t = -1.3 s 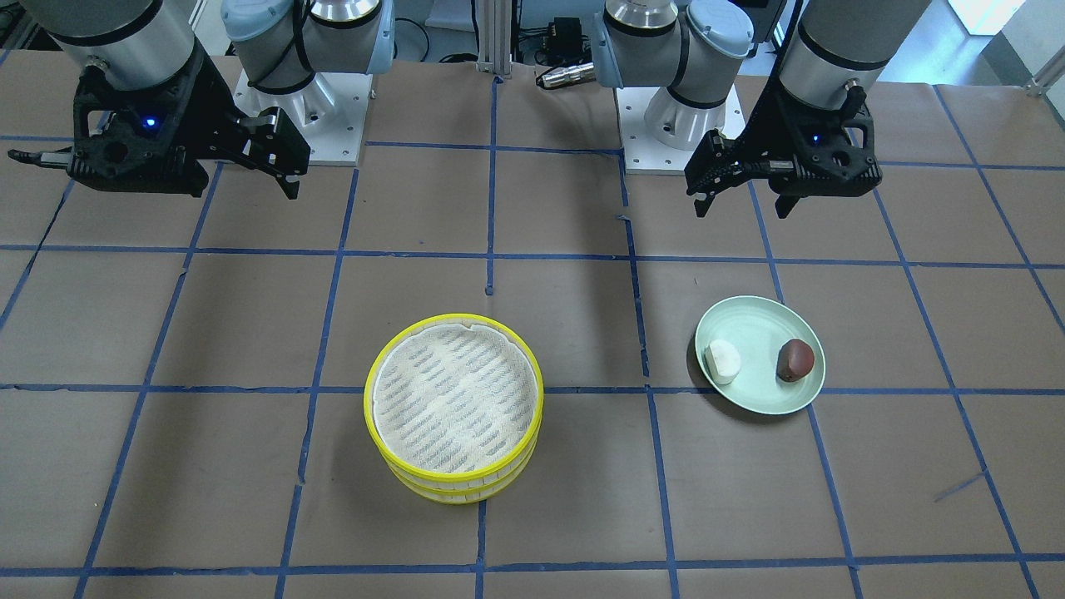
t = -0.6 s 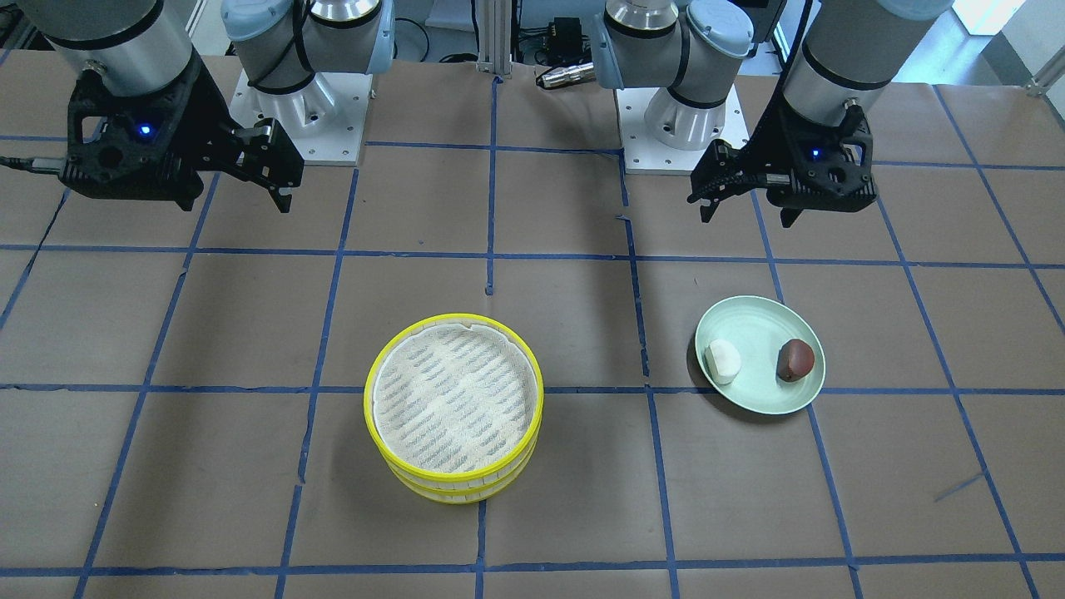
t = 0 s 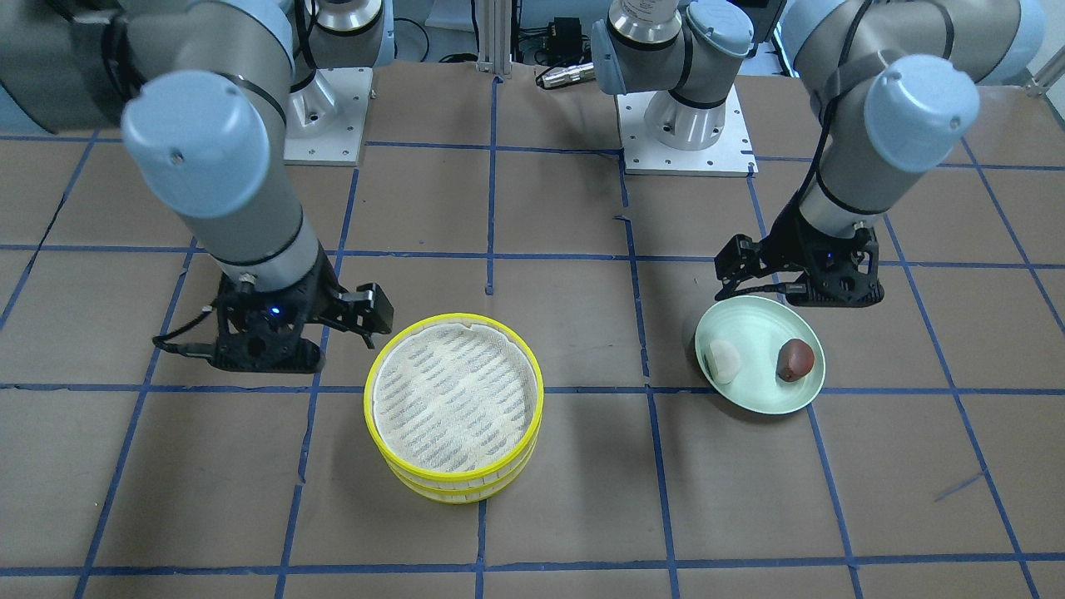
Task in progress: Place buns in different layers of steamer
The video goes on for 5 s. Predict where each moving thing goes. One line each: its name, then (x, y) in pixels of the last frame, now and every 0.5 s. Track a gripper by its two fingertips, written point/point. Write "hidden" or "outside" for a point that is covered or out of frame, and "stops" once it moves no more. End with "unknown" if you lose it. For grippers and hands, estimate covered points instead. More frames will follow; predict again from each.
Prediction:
yellow-rimmed steamer layer with white liner: (453, 401) (453, 401) (422, 394) (369, 382) (311, 375) (240, 377) (230, 382) (253, 388) (277, 395) (386, 401) (433, 401)
white bun: (722, 359) (722, 359) (729, 364) (740, 372) (708, 379) (590, 382) (534, 396) (513, 416) (491, 436) hidden hidden
robot's left gripper: (794, 293)/(727, 292) (769, 345)/(710, 346) (739, 342)/(699, 342) (724, 351)/(721, 351) (732, 352)/(729, 352) (601, 347)/(598, 347) (499, 387)/(497, 387) (501, 391)/(475, 391) (588, 388)/(522, 386) (788, 356)/(723, 355) (829, 348)/(773, 348)
robot's right gripper: (370, 341)/(292, 339) (400, 388)/(334, 387) (378, 391)/(359, 391) (342, 370)/(336, 370) (198, 377)/(191, 377) (126, 387)/(119, 388) (125, 387)/(118, 387) (121, 386)/(112, 387) (172, 387)/(162, 387) (308, 382)/(300, 381) (365, 378)/(358, 377)

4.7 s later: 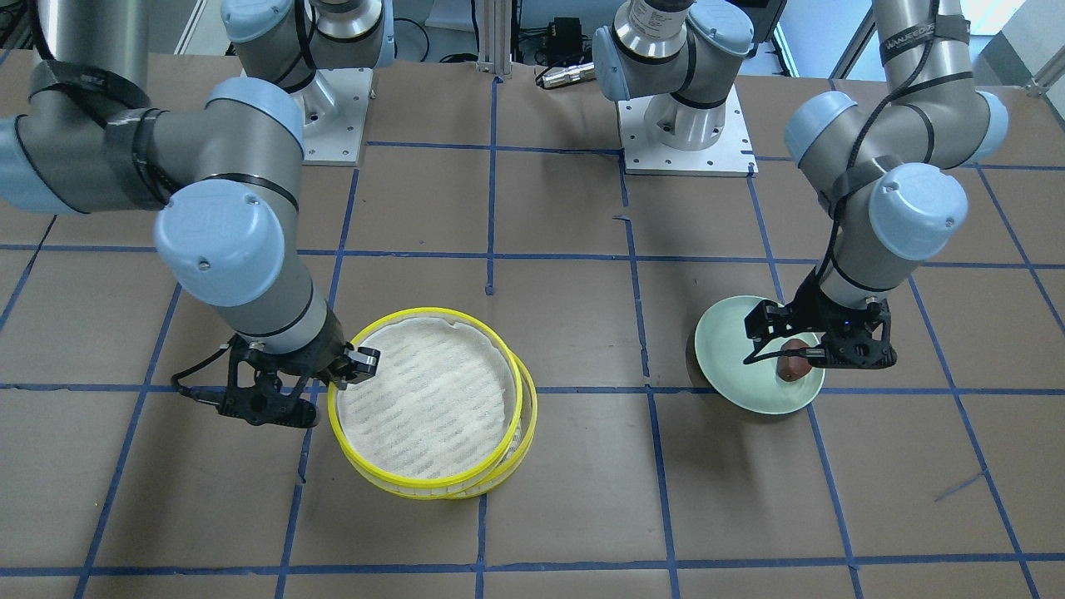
yellow-rimmed steamer layer with white liner: (426, 403) (436, 401) (446, 399) stops
brown bun: (795, 358) (795, 361) (795, 365) (786, 366) (730, 356) (675, 346) (591, 369) (491, 409) (427, 435) (422, 435) (417, 436)
robot's left gripper: (817, 347)/(755, 346) (829, 352)/(773, 352) (818, 354)/(774, 354) (805, 365)/(802, 365) (814, 367)/(811, 367) (720, 338)/(717, 338) (574, 347)/(571, 347) (472, 389)/(467, 389) (482, 379)/(440, 382) (579, 355)/(507, 346) (727, 314)/(652, 305)
robot's right gripper: (340, 380)/(331, 379) (367, 379)/(360, 378) (371, 382)/(364, 380) (375, 378)/(367, 377) (372, 376)/(363, 375) (379, 378)/(349, 374) (327, 356)/(251, 352) (273, 245)/(186, 243) (277, 221)/(190, 219) stops

